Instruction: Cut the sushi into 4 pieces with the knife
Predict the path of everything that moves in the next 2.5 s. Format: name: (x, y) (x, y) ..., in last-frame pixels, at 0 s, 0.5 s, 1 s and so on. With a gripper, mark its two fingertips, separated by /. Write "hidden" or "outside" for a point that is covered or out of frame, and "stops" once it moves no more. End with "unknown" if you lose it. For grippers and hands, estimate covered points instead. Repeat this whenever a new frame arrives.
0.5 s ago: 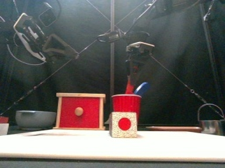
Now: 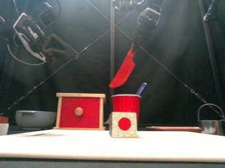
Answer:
red plastic knife: (126, 65) (124, 61) (123, 57) (122, 54) stops
left gripper: (78, 54)/(77, 58) (83, 49)/(83, 56) (88, 44)/(89, 54) (93, 44)/(95, 56) (97, 62)/(97, 70) (97, 63)/(96, 68)
right gripper: (133, 48)/(135, 52) (135, 47)/(138, 50) (138, 46)/(140, 49) stops

